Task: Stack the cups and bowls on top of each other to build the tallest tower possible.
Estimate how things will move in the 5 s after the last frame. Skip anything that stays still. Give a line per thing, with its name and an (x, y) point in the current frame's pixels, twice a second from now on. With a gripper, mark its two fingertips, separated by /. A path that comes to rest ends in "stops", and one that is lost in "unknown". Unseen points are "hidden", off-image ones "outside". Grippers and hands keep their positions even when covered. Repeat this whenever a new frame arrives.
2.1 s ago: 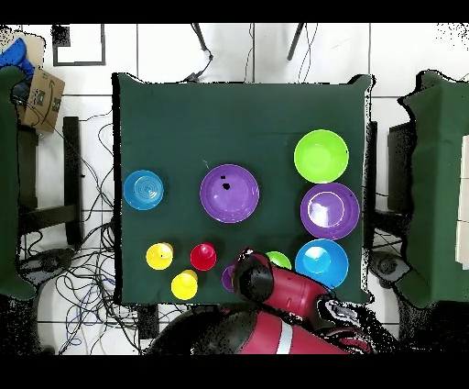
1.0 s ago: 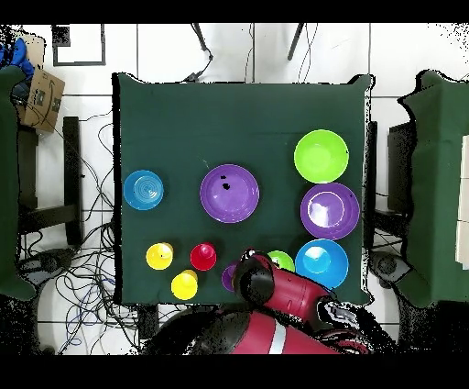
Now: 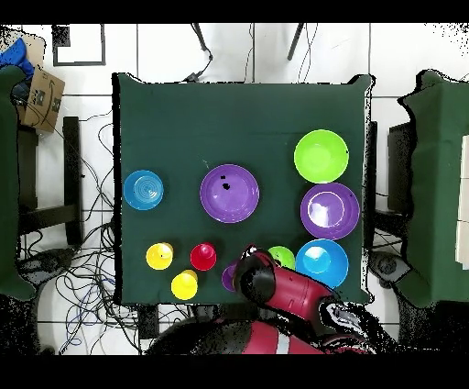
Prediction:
small green cup: (278, 264) (277, 252) (278, 243) (277, 231) (274, 213) (266, 192) (254, 182) (247, 183) (244, 189) hidden hidden
gripper: (264, 252)/(264, 252) (262, 242)/(262, 242) (262, 234)/(262, 234) (262, 223)/(262, 223) (260, 208)/(260, 208) (252, 186)/(252, 186) (237, 174)/(237, 174) (229, 175)/(229, 175) (228, 185)/(228, 185) (229, 192)/(229, 192) (229, 195)/(229, 195)

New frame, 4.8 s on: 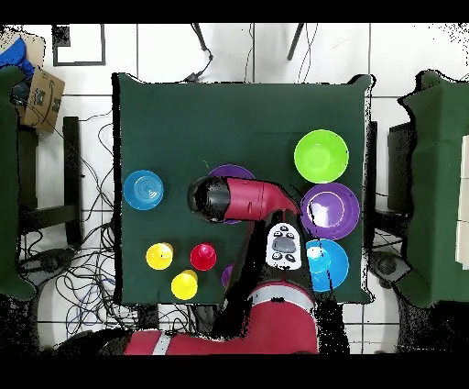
gripper: (230, 193)/(230, 193) (228, 195)/(228, 195) (227, 196)/(227, 196) (226, 196)/(226, 196) (225, 197)/(225, 197) (224, 195)/(224, 195) (221, 195)/(221, 195) (210, 195)/(210, 195) (204, 195)/(204, 195) (205, 190)/(205, 190) (209, 184)/(209, 184)

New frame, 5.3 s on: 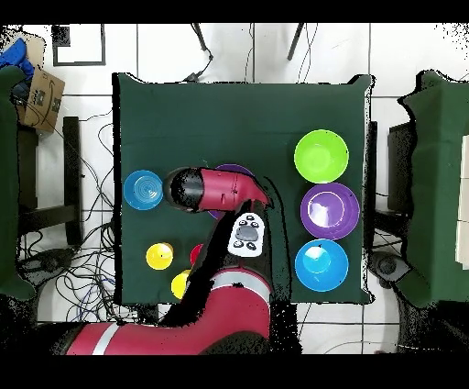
gripper: (213, 183)/(213, 183) (216, 183)/(216, 183) (217, 182)/(217, 182) (217, 181)/(217, 181) (212, 179)/(223, 183) (211, 178)/(224, 183) (211, 178)/(224, 183) (211, 179)/(224, 184) (210, 183)/(223, 188) (208, 177)/(222, 183) (205, 170)/(219, 175)

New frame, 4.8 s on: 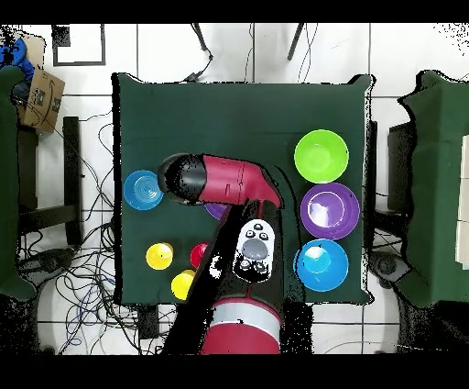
gripper: (207, 172)/(221, 178) (195, 167)/(210, 174) (181, 170)/(196, 178) (178, 173)/(193, 180) (182, 175)/(197, 182) (184, 184)/(198, 192) (193, 187)/(206, 195) (199, 192)/(213, 200) (201, 195)/(214, 203) (206, 196)/(219, 204) (206, 196)/(219, 204)

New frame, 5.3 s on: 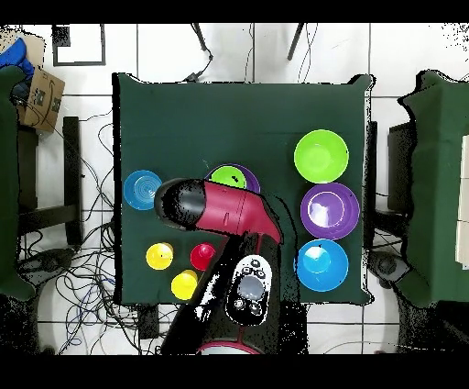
gripper: (206, 196)/(219, 204) (206, 196)/(219, 204) (205, 196)/(218, 204) (201, 194)/(214, 202) (195, 197)/(207, 206) (185, 209)/(196, 218) (184, 211)/(195, 221) (186, 219)/(197, 228) (187, 224)/(197, 233) (188, 224)/(199, 233) (195, 230)/(205, 240)

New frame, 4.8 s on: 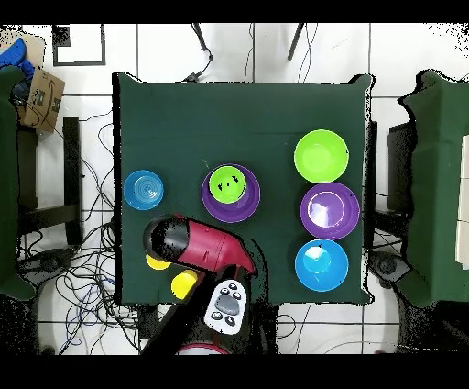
gripper: (190, 227)/(201, 236) (199, 230)/(209, 240) (201, 230)/(211, 240) (201, 230)/(211, 240) (197, 228)/(207, 238) (194, 228)/(205, 237) (194, 230)/(204, 239) (194, 233)/(204, 242) (194, 236)/(204, 245) (193, 237)/(203, 246) (189, 239)/(200, 248)

